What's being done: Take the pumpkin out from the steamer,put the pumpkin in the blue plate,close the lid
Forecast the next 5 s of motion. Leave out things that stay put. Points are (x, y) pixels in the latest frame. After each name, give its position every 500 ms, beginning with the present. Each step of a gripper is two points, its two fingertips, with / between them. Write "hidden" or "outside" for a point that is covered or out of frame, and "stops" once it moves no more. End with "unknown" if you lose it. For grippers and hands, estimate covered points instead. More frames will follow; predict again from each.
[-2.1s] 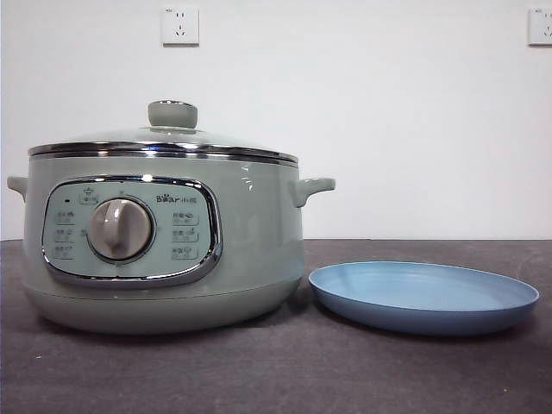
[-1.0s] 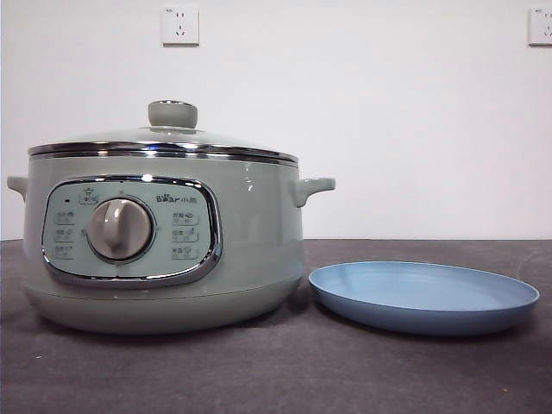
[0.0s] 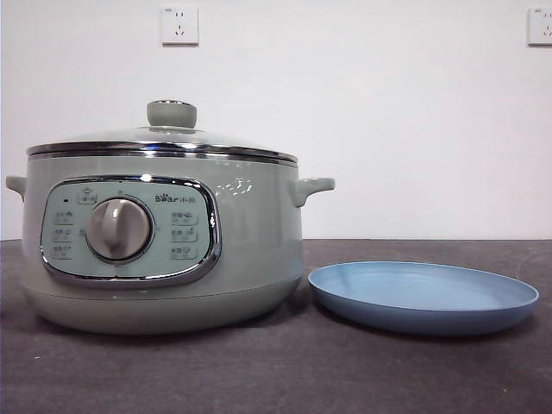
glass steamer lid: (164, 136) (164, 136) (164, 136) (164, 136) (164, 136) (164, 136) (164, 136) (164, 136) (164, 127) (161, 86) (83, 6)
left gripper: outside outside outside outside (99, 2)/(160, 0) (119, 54)/(179, 46) (147, 125)/(204, 111) (150, 127)/(201, 120) (152, 114)/(195, 110) (148, 67)/(191, 65) outside

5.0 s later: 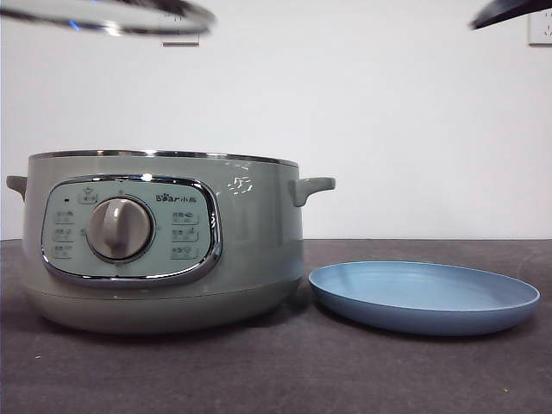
glass steamer lid: (83, 6) hidden hidden hidden hidden hidden hidden hidden hidden hidden (92, 22)
orange pumpkin: hidden hidden hidden hidden hidden (443, 53) (444, 172) (436, 259) (428, 274) stops
right gripper: (423, 0)/(472, 27) (267, 13)/(334, 60) (162, 97)/(242, 128) (137, 203)/(211, 221) (191, 186)/(258, 192) (375, 82)/(449, 53) (398, 179)/(477, 160) (390, 265)/(468, 249) (382, 279)/(463, 267) (376, 225)/(466, 226) (393, 37)/(480, 64)

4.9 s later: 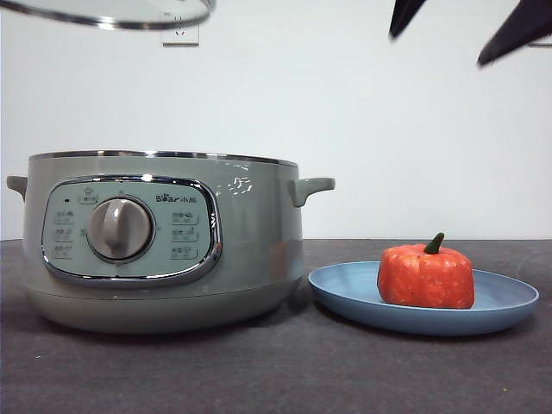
glass steamer lid: (85, 3) (122, 96) (153, 122) (163, 134) stops
left gripper: outside (106, 70)/(151, 69) (142, 103)/(186, 98) (152, 121)/(197, 117) (147, 129)/(204, 125) (110, 92)/(171, 76) outside outside outside outside outside
right gripper: (393, 37)/(480, 64) outside outside outside outside outside outside outside (508, 40)/(550, 34) (510, 44)/(550, 39) (510, 47)/(550, 41)

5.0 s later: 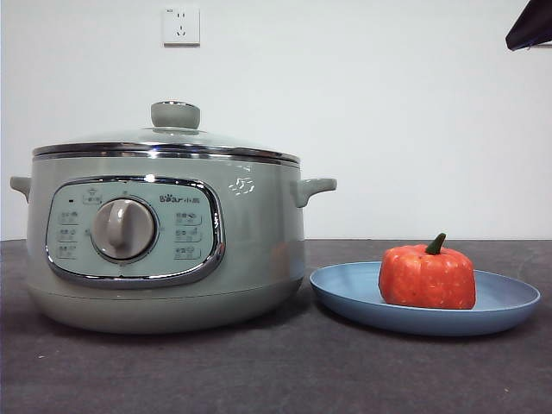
right gripper: (510, 47)/(550, 41) (509, 47)/(550, 42) (515, 57)/(550, 52) (517, 61)/(550, 56) (518, 63)/(550, 58) (518, 64)/(550, 59) outside outside outside outside outside

